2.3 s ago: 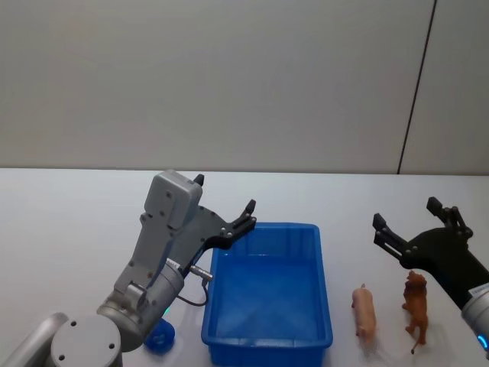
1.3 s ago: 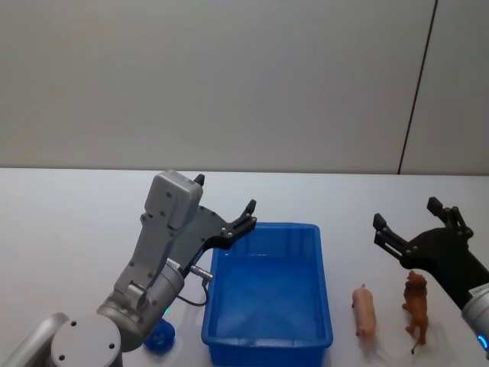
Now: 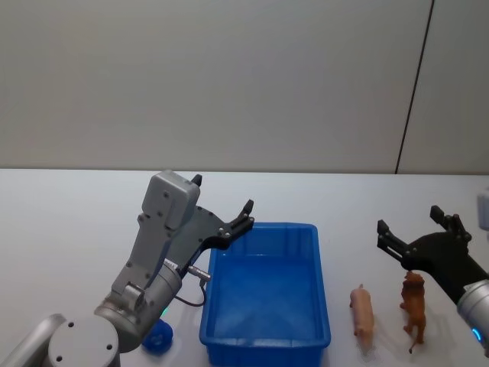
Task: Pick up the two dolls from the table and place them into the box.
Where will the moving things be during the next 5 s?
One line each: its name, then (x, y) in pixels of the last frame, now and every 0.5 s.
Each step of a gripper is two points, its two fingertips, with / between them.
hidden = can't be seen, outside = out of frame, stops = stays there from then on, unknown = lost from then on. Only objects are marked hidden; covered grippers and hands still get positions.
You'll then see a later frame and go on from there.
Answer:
brown toy lion: (415, 307) (415, 307) (415, 307) (415, 307) (415, 307) (411, 299) (403, 279) (394, 259) (353, 250) (303, 256) (249, 306)
robot's right gripper: (381, 226)/(431, 212) (389, 248)/(439, 236) (395, 274)/(445, 265) (392, 292)/(441, 285) (388, 305)/(433, 299) (402, 309)/(425, 307) (407, 293)/(424, 292) (388, 263)/(405, 259) (347, 252)/(362, 247) (293, 258)/(307, 251) (265, 270)/(296, 252)

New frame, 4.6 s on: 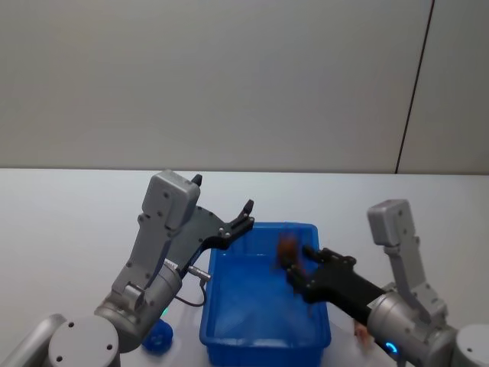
brown toy lion: (293, 265) (238, 316) stops
robot's right gripper: (284, 261)/(300, 252) (265, 270)/(299, 251) (291, 264)/(334, 247) (335, 268)/(382, 254) (355, 282)/(404, 270) (347, 296)/(395, 284) (336, 306)/(383, 294) (334, 314)/(380, 302) (342, 320)/(386, 310) (351, 319)/(375, 315) (355, 314)/(373, 311)

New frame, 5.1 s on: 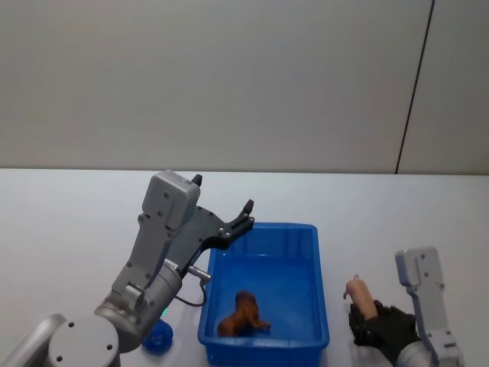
pink toy pig: (364, 305) (356, 272) (319, 242) (287, 270) (280, 275) stops
robot's left gripper: (203, 191)/(250, 216) (203, 191)/(250, 216) (203, 191)/(250, 216) (203, 191)/(250, 216) (203, 191)/(250, 216) (203, 191)/(250, 216) (203, 191)/(250, 216) (203, 191)/(250, 216) (189, 199)/(236, 221) (156, 221)/(204, 238) (135, 246)/(182, 259)
robot's right gripper: (356, 309)/(373, 306) (344, 275)/(362, 271) (307, 251)/(324, 244) (264, 251)/(291, 238) (261, 250)/(303, 231) (307, 246)/(352, 231) (355, 247)/(404, 238) (371, 249)/(421, 241) (375, 249)/(426, 242) stops

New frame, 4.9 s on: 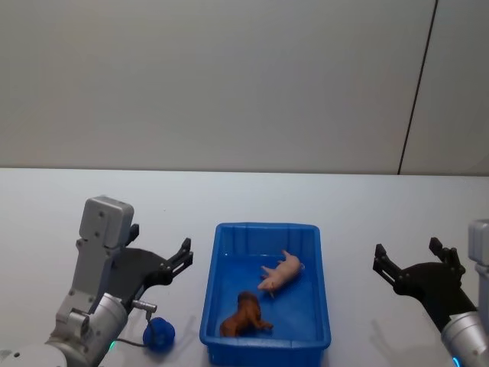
round blue toy: (157, 335) (157, 335) (157, 335) (157, 335) (157, 335) (158, 334) (158, 330) (165, 304) (184, 262) (217, 242) (248, 320)
robot's left gripper: (138, 240)/(186, 255) (129, 269)/(175, 280) (134, 292)/(179, 302) (137, 311)/(181, 320) (139, 324)/(184, 333) (146, 334)/(178, 341) (153, 340)/(167, 342) (159, 312)/(169, 315) (181, 270)/(187, 273) (215, 250)/(220, 253) (245, 246)/(264, 261)

